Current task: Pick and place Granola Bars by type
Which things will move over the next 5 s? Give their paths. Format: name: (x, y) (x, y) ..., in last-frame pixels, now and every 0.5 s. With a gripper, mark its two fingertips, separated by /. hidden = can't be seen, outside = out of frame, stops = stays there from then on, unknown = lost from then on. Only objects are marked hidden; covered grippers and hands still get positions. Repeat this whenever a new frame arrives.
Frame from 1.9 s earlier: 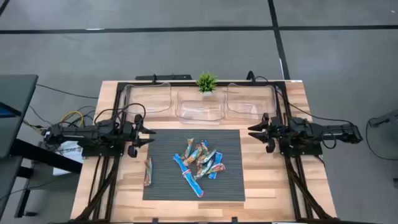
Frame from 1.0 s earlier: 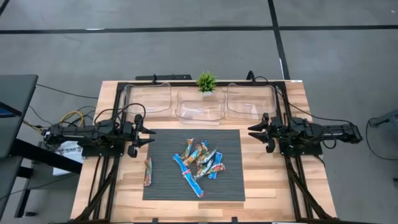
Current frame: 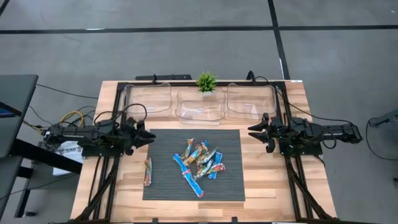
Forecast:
blue granola bar with red end: (148, 172) (148, 172) (148, 172) (148, 172) (148, 172) (148, 172) (148, 173) (147, 174) (149, 171) (154, 152) (147, 104)
robot's left gripper: (156, 137)/(154, 141) (156, 132)/(155, 133) (158, 129)/(159, 131) (150, 144)/(154, 146) (143, 163)/(148, 165) (145, 167)/(151, 169) (146, 173)/(151, 175) (146, 173)/(151, 174) (148, 173)/(150, 174) (163, 140)/(164, 141) (147, 93)/(148, 93)
robot's right gripper: (248, 133)/(248, 129) (248, 133)/(248, 129) (248, 133)/(248, 129) (261, 121)/(258, 119) (249, 123)/(248, 122) (248, 120)/(247, 119) (247, 127)/(246, 124) (243, 141)/(242, 136) (242, 141)/(241, 137) (240, 137)/(240, 133) (239, 114)/(241, 111)

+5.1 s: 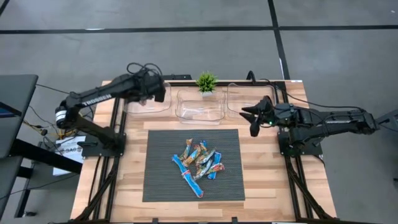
blue granola bar with red end: (146, 95) (153, 98) (161, 102) (164, 104) stops
long blue granola bar: (193, 184) (193, 184) (193, 184) (193, 184) (193, 184) (193, 184) (193, 184) (197, 179) (200, 174) (196, 162) (180, 138)
robot's left gripper: (145, 91)/(147, 91) (147, 88)/(152, 89) (147, 89)/(154, 91) (177, 131)/(177, 137) (183, 157)/(180, 164) (190, 168)/(186, 174) (193, 176)/(189, 182) (193, 180)/(189, 186) (192, 181)/(191, 182) (199, 148)/(199, 149) (164, 95)/(165, 96)
robot's right gripper: (239, 113)/(241, 109) (240, 113)/(241, 109) (240, 113)/(241, 109) (240, 113)/(242, 110) (240, 141)/(239, 136) (240, 157)/(239, 152) (241, 158)/(241, 153) (241, 157)/(241, 152) (240, 156)/(240, 151) (236, 151)/(235, 146) (231, 126)/(232, 122)

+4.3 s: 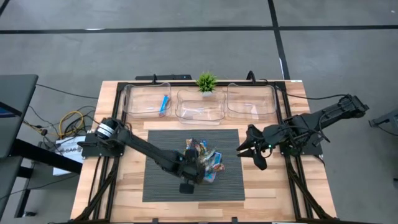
long blue granola bar: (203, 171) (187, 148) (170, 124) (154, 101) stops
multicolored granola bar with red end: (212, 170) (212, 170) (212, 169) (212, 169) (212, 169) (212, 169) (212, 169) (212, 169) (210, 170) (203, 165) (188, 139)
robot's left gripper: (198, 170)/(198, 171) (179, 108)/(179, 108) (154, 92)/(155, 93) (149, 95)/(153, 97) (171, 106)/(175, 110) (188, 129)/(188, 135) (176, 131)/(177, 136) (167, 128)/(168, 132) stops
robot's right gripper: (237, 155)/(237, 150) (231, 139)/(232, 134) (231, 117)/(234, 113) (232, 115)/(234, 111) (231, 122)/(232, 118) (230, 156)/(230, 151) (221, 167)/(221, 162) (221, 167)/(220, 163) (220, 168)/(220, 167) (215, 167)/(215, 167) (196, 144)/(196, 144)

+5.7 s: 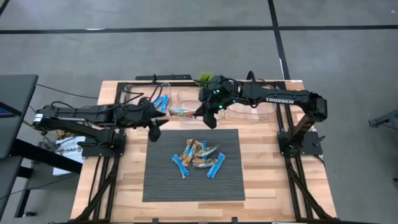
multicolored granola bar with red end: (183, 113) (184, 114) (184, 117) (184, 119) (180, 116) (169, 110) (158, 103) (151, 100) hidden hidden (157, 107)
robot's left gripper: (166, 115)/(169, 120) (172, 121)/(173, 126) (170, 115)/(172, 121) (177, 119)/(178, 125) (181, 114)/(182, 119) (180, 115)/(180, 116) (159, 98)/(160, 99) (147, 100)/(149, 101) (152, 100)/(157, 104) (178, 122)/(180, 127) (189, 154)/(192, 158)
robot's right gripper: (194, 116)/(194, 116) (194, 121)/(194, 121) (195, 120)/(195, 120) (194, 121)/(194, 121) (194, 121)/(194, 121) (194, 115)/(194, 115) (200, 96)/(203, 89) (201, 103)/(203, 97) (204, 115)/(205, 110) (223, 143)/(223, 138) (235, 149)/(234, 144)

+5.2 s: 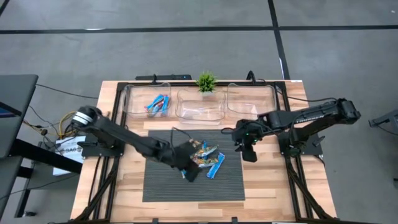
robot's left gripper: (198, 166)/(202, 171) (191, 169)/(195, 175) (195, 159)/(199, 165) (197, 163)/(197, 164) (194, 168)/(194, 168) (193, 172)/(193, 172) (196, 168)/(196, 168) (198, 164)/(198, 164) (198, 165)/(198, 165) (199, 164)/(199, 164) (200, 161)/(200, 161)
robot's right gripper: (235, 151)/(234, 146) (235, 150)/(234, 145) (234, 148)/(233, 143) (234, 149)/(233, 144) (234, 149)/(233, 144) (229, 159)/(227, 154) (216, 165)/(212, 156) (204, 171)/(200, 163) (199, 163)/(198, 155) (201, 165)/(199, 158) (200, 162)/(200, 161)

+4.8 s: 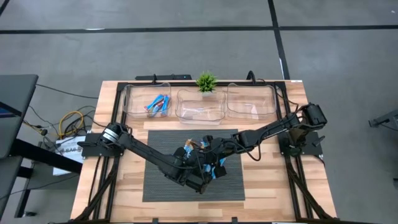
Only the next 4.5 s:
silvery granola bar with red end: (199, 154) (199, 154) (196, 152) (189, 142) (180, 128) (172, 113) (171, 115) (164, 117) (164, 112) (164, 110)
robot's left gripper: (201, 161)/(201, 161) (196, 158)/(196, 158) (173, 139)/(178, 142) (166, 134)/(170, 137) (151, 118)/(154, 119) (145, 113)/(147, 114) (155, 115)/(157, 117) (159, 114)/(159, 116) (159, 108)/(162, 114) (165, 109)/(168, 115)
robot's right gripper: (200, 163)/(199, 160) (201, 161)/(200, 161) (199, 154)/(199, 154) (188, 140)/(188, 140) (183, 120)/(183, 120) (178, 107)/(178, 107) (175, 110)/(175, 110) (166, 112)/(166, 111) (167, 106)/(167, 106) (166, 106)/(166, 106)

